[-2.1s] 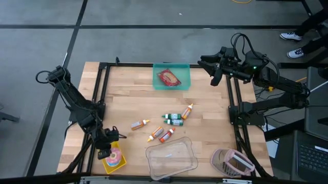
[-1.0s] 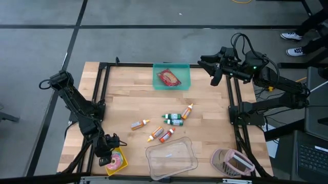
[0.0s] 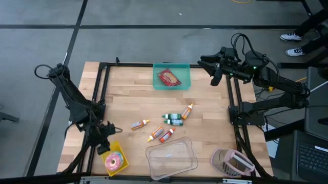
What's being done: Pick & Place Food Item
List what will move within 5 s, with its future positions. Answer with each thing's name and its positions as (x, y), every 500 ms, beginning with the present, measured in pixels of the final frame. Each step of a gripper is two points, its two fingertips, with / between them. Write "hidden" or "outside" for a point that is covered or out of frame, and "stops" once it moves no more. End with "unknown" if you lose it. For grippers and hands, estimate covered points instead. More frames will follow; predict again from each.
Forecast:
orange bottle with yellow cap: (139, 124) (139, 124) (139, 124) (139, 124) (139, 124) (139, 124) (139, 124) (139, 125) (139, 124) (151, 113) (159, 116)
robot's left gripper: (109, 144)/(110, 150) (131, 98)/(133, 101) (150, 100)/(153, 106) (149, 109)/(151, 115) (147, 113)/(149, 119) (146, 115)/(149, 121) (142, 117)/(145, 124) (145, 121)/(147, 127) (144, 121)/(145, 124) (156, 110)/(157, 112) (163, 104)/(163, 108)
robot's right gripper: (198, 61)/(200, 57) (203, 50)/(206, 46) (203, 50)/(206, 46) (201, 53)/(204, 49) (199, 59)/(202, 54) (197, 62)/(200, 57) (197, 62)/(200, 57) (196, 62)/(198, 58) (196, 62)/(198, 58) (196, 61)/(199, 56) (196, 58)/(199, 54)

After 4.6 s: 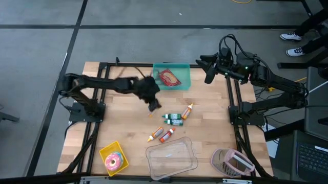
orange bottle with yellow cap: (154, 110) (161, 117) (167, 125) (173, 132) (173, 136) (174, 139) (173, 145) (174, 157) (177, 160) stops
robot's left gripper: (161, 105)/(162, 107) (165, 109)/(164, 113) (171, 125)/(169, 129) (177, 135)/(176, 139) (174, 144)/(174, 148) (179, 133)/(181, 136) (174, 133)/(178, 134) (171, 145)/(175, 145) (175, 151)/(178, 151) (174, 150)/(181, 149) (182, 136)/(189, 136)
robot's right gripper: (196, 60)/(199, 56) (196, 59)/(199, 55) (192, 59)/(195, 56) (183, 64)/(186, 61) (182, 65)/(185, 63) (180, 72)/(182, 68) (180, 83)/(180, 78) stops

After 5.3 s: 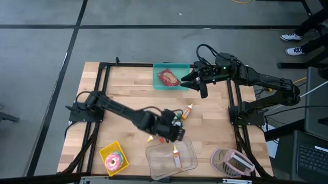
green bottle: (172, 117) (172, 117) (172, 117) (172, 117) (172, 117) (175, 116) (176, 117) (177, 118) (178, 119) (173, 117) (160, 114)
robot's left gripper: (173, 125)/(179, 129) (158, 120)/(161, 127) (166, 109)/(170, 114) (164, 110)/(166, 116) (163, 111)/(164, 118) (167, 111)/(168, 117) (170, 114)/(170, 120) (172, 115)/(172, 122) (172, 117)/(172, 122) (169, 118)/(170, 121) (152, 112)/(153, 115)

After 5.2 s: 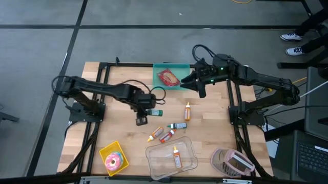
green bottle: (154, 112) (160, 126) (167, 139) (168, 154) (173, 163) (172, 163) (171, 163) stops
robot's left gripper: (146, 111)/(146, 115) (147, 116)/(147, 120) (161, 130)/(158, 134) (166, 143)/(162, 145) (171, 152)/(167, 154) (170, 156)/(166, 157) (171, 154)/(167, 157) (175, 148)/(170, 151) (175, 123)/(176, 128) (156, 137)/(160, 140) (151, 137)/(157, 142)
robot's right gripper: (180, 86)/(180, 82) (176, 95)/(177, 91) (176, 92)/(177, 88) (176, 90)/(177, 86) (176, 90)/(177, 85) (176, 89)/(177, 85) (176, 89)/(177, 85) (175, 89)/(175, 85) (176, 84)/(175, 80) stops

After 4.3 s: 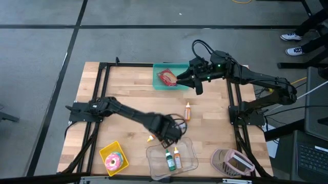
robot's left gripper: (159, 129)/(162, 133) (152, 138)/(158, 142) (150, 136)/(155, 141) (150, 135)/(154, 140) (154, 131)/(158, 136) (166, 118)/(167, 125) (172, 118)/(172, 124) (173, 122)/(173, 128) stops
robot's right gripper: (176, 82)/(176, 78) (177, 85)/(176, 81) (177, 85)/(176, 81) (177, 85)/(176, 81) (177, 85)/(176, 81) (177, 85)/(176, 81) (177, 81)/(177, 78) (178, 75)/(178, 71) (243, 67)/(239, 60) (257, 95)/(252, 88) (252, 105)/(248, 98)

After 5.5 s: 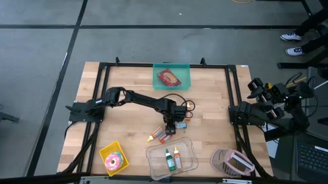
dark bottle with green cap: (177, 126) (178, 124) (182, 116) (172, 132) (162, 149) (159, 157) (162, 159) (161, 159) stops
robot's left gripper: (171, 124)/(172, 130) (173, 124)/(173, 127) (176, 117)/(176, 120) (164, 132)/(162, 136) (155, 145)/(152, 147) (160, 149)/(156, 151) (161, 151)/(158, 153) (161, 152)/(156, 155) (169, 142)/(165, 147) (182, 110)/(184, 115) (187, 99)/(190, 103)

